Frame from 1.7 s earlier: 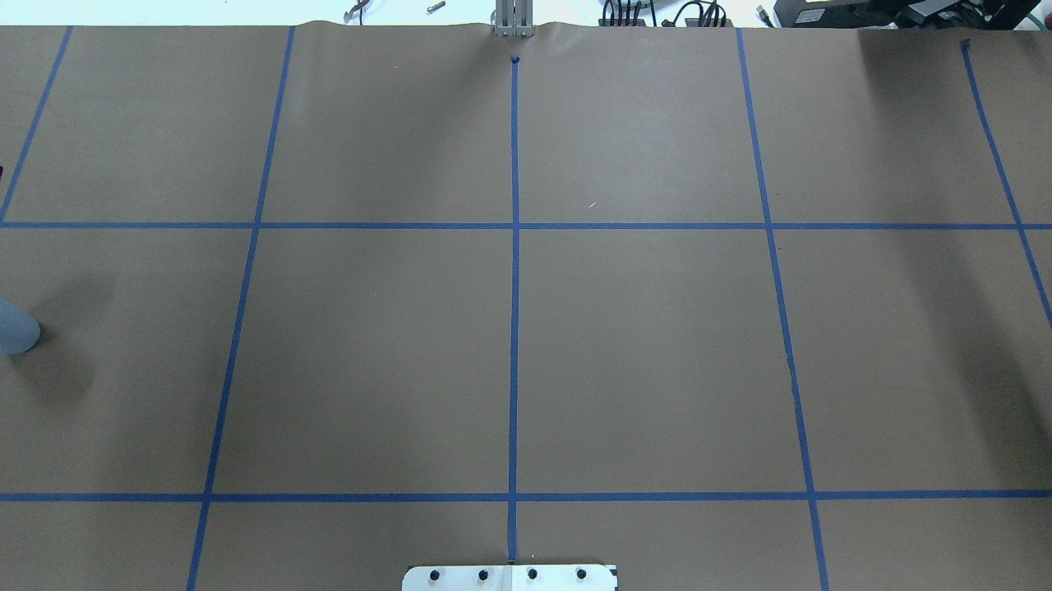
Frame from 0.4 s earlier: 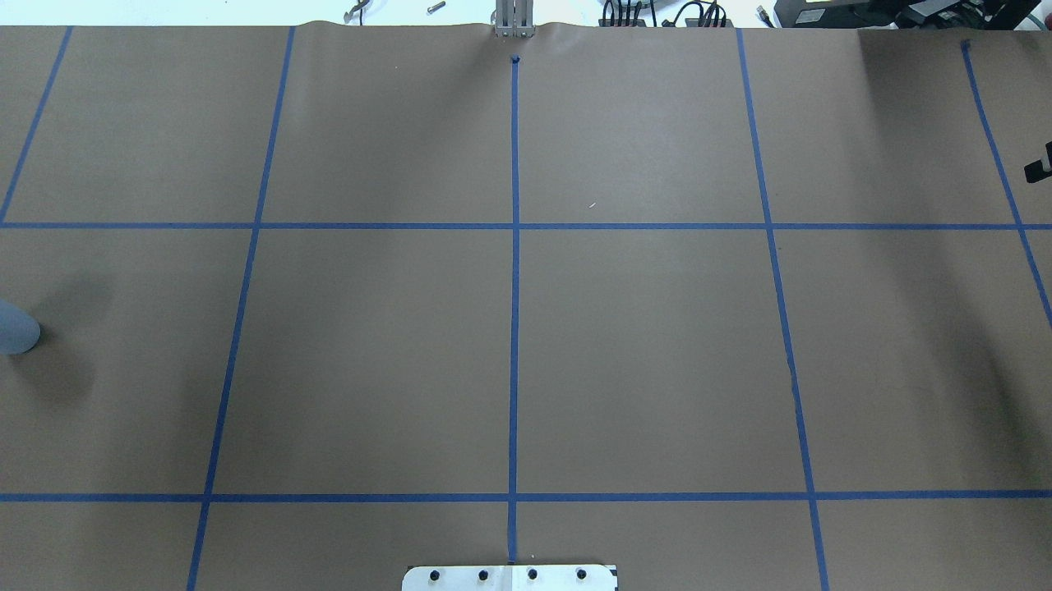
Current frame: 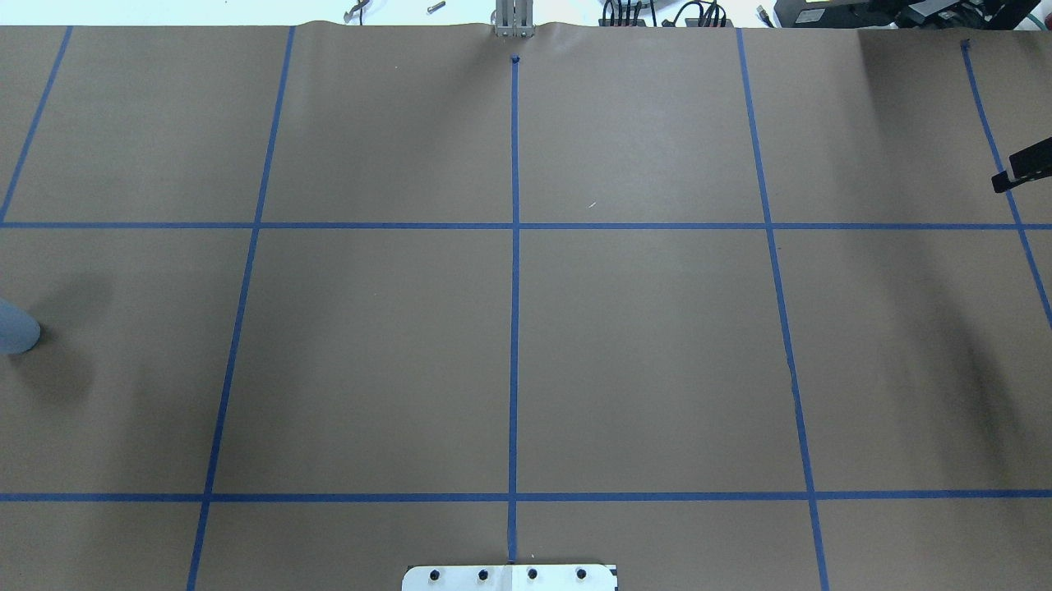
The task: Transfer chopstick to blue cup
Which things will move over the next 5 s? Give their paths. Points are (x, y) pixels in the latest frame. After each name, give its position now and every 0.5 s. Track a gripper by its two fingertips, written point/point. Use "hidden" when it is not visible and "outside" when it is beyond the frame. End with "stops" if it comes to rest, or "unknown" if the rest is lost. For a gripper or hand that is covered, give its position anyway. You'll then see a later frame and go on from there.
blue cup: (13, 328) (13, 328) (13, 328) (13, 328) (13, 328) (52, 282) (90, 235) (156, 192) (369, 206) (479, 264) (511, 293)
robot's left gripper: outside outside outside outside outside outside (0, 312)/(3, 312) (119, 200)/(122, 199) (356, 226)/(359, 225) (470, 287)/(473, 286) (482, 302)/(485, 301)
robot's right gripper: (997, 192)/outside (983, 194)/(1042, 193) (981, 193)/(1039, 190) (981, 192)/(1039, 190) (980, 192)/(1039, 190) (980, 191)/(1038, 188) (977, 187)/(1035, 184) (979, 178)/(1037, 175) (1010, 169)/outside (1043, 169)/outside (1045, 171)/outside

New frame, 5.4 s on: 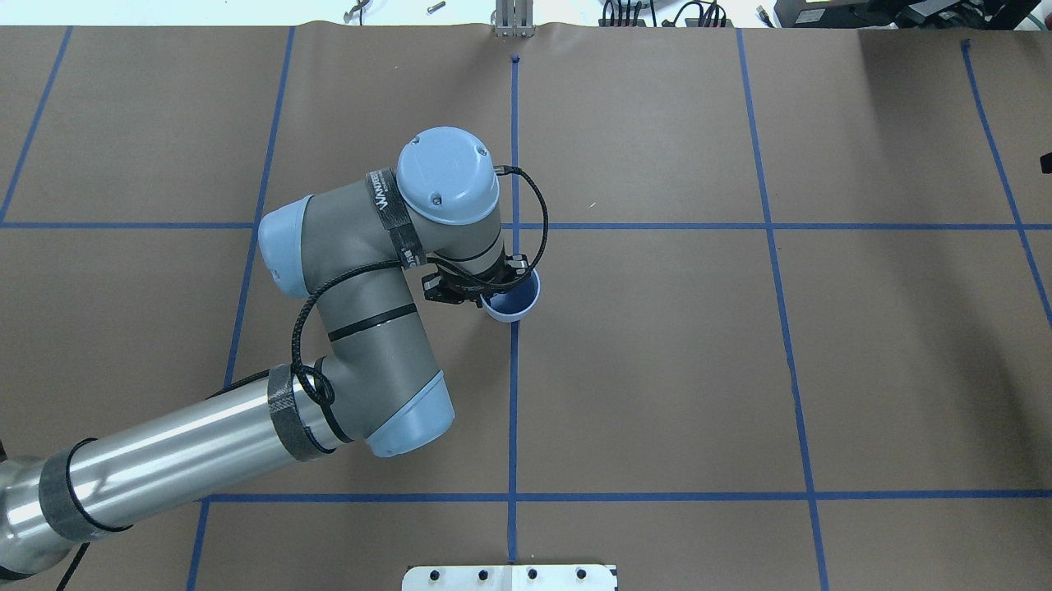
pink chopstick: hidden hidden hidden hidden hidden hidden hidden hidden hidden (1047, 227) (924, 193)
wooden cup: hidden hidden hidden hidden hidden hidden hidden (1044, 327) (1041, 315) (1038, 304) (1037, 299)
robot's left gripper: (481, 301)/(484, 301) (477, 294)/(497, 290) (413, 254)/(479, 230) (384, 248)/(454, 218) (381, 249)/(451, 217) (378, 251)/(448, 220) (380, 254)/(450, 220) (380, 256)/(449, 222) (383, 256)/(451, 222) (375, 247)/(443, 213) (257, 203)/(327, 175)
robot's right gripper: (1045, 172)/outside (1050, 178)/outside outside outside outside outside outside outside outside outside (1019, 204)/(1025, 209)

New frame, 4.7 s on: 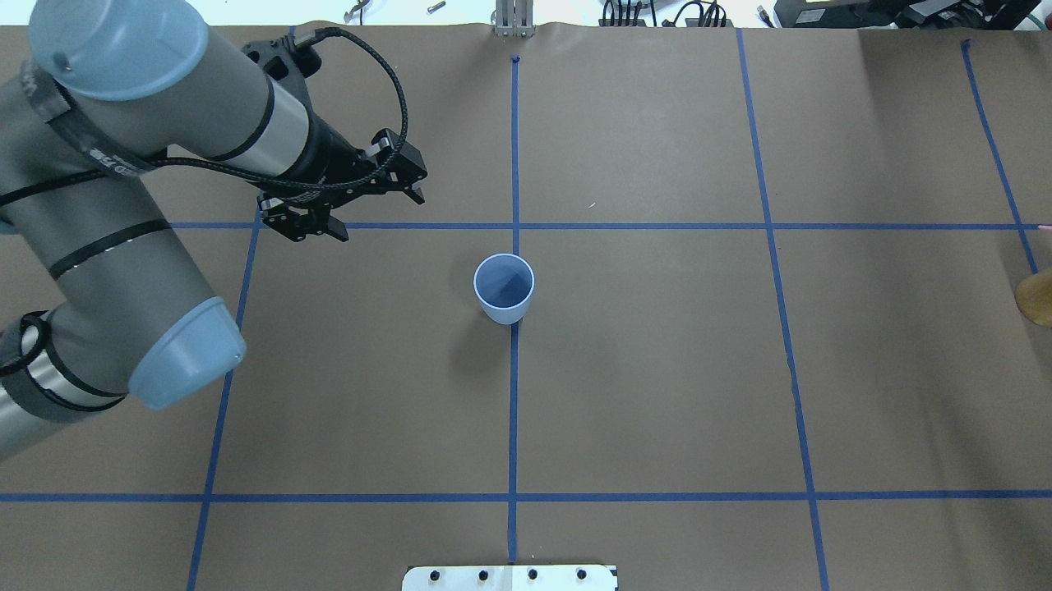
pink chopstick: (1047, 227) (832, 168) (582, 205) (532, 250) (524, 276) (514, 294) (490, 305) stops
robot's left gripper: (343, 230)/(412, 198) (182, 183)/(252, 158) (94, 174)/(164, 154) (84, 176)/(154, 158) (84, 175)/(154, 157) (85, 176)/(155, 158) (83, 176)/(153, 159) (20, 180)/(91, 173) outside/(14, 185) outside outside
robot's right gripper: outside (871, 174)/(877, 179) (586, 215)/(593, 221) (519, 261)/(527, 266) (520, 265)/(527, 269) (524, 244)/(563, 273) (663, 175)/(726, 226) (860, 172)/(924, 199) (1003, 195)/outside (1020, 193)/outside (1031, 192)/outside

